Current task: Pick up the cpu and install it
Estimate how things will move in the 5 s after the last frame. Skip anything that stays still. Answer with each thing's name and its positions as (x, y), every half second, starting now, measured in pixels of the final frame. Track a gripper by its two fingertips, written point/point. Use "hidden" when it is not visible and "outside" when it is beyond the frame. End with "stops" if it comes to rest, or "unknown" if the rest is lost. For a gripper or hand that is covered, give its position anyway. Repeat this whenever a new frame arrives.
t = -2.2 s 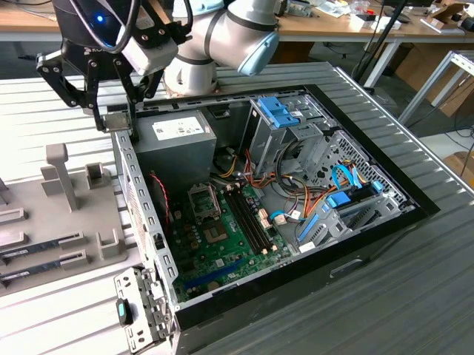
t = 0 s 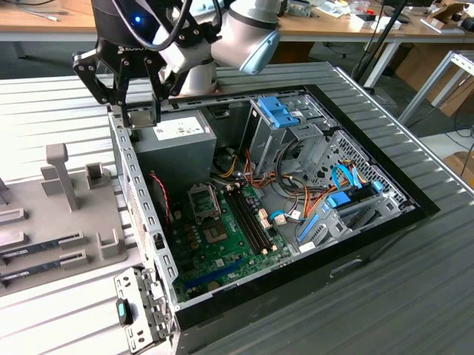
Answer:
square silver CPU chip: (141, 118) (145, 118) (148, 118) (151, 117) (153, 117) (155, 117) (157, 117) (159, 116) (162, 116) (164, 116) (167, 116)
gripper: (156, 121)/(128, 124) (159, 120)/(132, 124) (163, 120)/(137, 123) (165, 120)/(138, 123) (167, 119)/(141, 123) (169, 119)/(142, 123) (171, 119)/(145, 122) (173, 119)/(147, 122) (175, 118)/(150, 122) (177, 118)/(152, 122) (180, 118)/(154, 121)

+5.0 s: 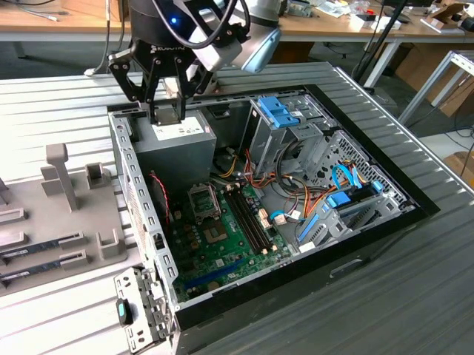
square silver CPU chip: (167, 116) (169, 116) (172, 115) (174, 115) (177, 115) (179, 115) (181, 114) (183, 114) (186, 114) (188, 114) (190, 114)
gripper: (180, 118)/(154, 121) (182, 118)/(157, 121) (185, 117)/(160, 121) (188, 117)/(163, 120) (190, 117)/(165, 120) (192, 117)/(167, 120) (194, 116)/(170, 120) (196, 116)/(172, 119) (198, 116)/(174, 119) (200, 116)/(176, 119) (202, 116)/(178, 119)

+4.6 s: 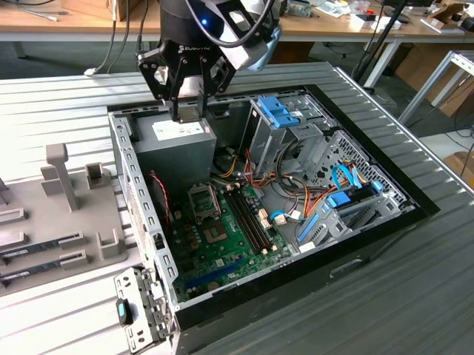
square silver CPU chip: (188, 114) (190, 113) (192, 113) (194, 113) (196, 113) (199, 112) (200, 112) (202, 112) (204, 112) stops
gripper: (201, 116)/(177, 119) (202, 116)/(178, 119) (204, 115)/(181, 119) (206, 115)/(183, 118) (208, 115)/(185, 118) (210, 115)/(187, 118) (212, 115)/(189, 118) (214, 114)/(191, 118) (216, 114)/(192, 117) stops

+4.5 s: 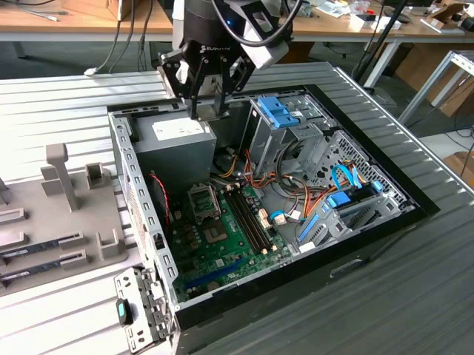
square silver CPU chip: (206, 112) (207, 112) (209, 112) (210, 112) (212, 112) (214, 112) (216, 111) (218, 111) (220, 111) stops
gripper: (217, 114)/(194, 117) (219, 114)/(196, 117) (220, 114)/(197, 117) (221, 114)/(198, 117) (222, 114)/(200, 117) (224, 114)/(202, 116) (227, 113)/(205, 116) (229, 113)/(207, 116) (231, 113)/(209, 116) stops

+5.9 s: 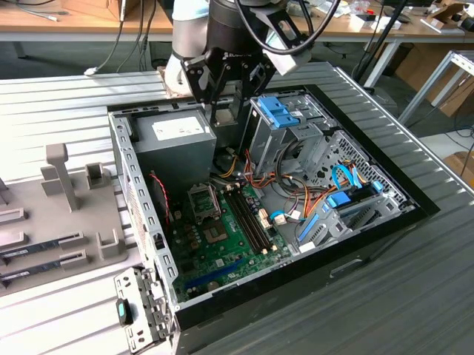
square silver CPU chip: (224, 117) (225, 118) (225, 119) (226, 120) (226, 121) (227, 122) (227, 124) stops
gripper: (235, 118)/(213, 121) (235, 119)/(213, 123) (236, 120)/(214, 124) (237, 121)/(214, 125) (237, 123)/(215, 126) (238, 124)/(215, 127) (238, 125)/(216, 128) (239, 126)/(216, 129) stops

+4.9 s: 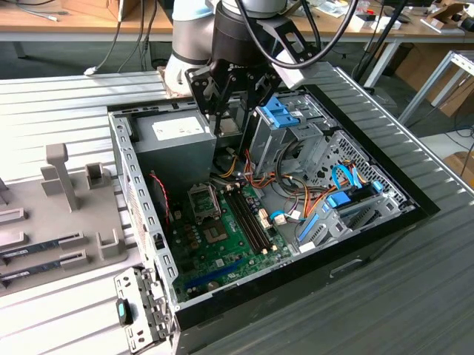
square silver CPU chip: (229, 126) (229, 126) (229, 128) (230, 132) (232, 136) (234, 141) (236, 145) (238, 149) (239, 152) (240, 155) (241, 157)
gripper: (239, 128)/(217, 132) (239, 129)/(217, 132) (240, 130)/(217, 134) (241, 134)/(219, 137) (242, 137)/(220, 140) (244, 139)/(221, 143) (248, 148)/(225, 153) (250, 151)/(227, 155) (251, 153)/(228, 158) (251, 156)/(228, 160) (252, 157)/(229, 162)

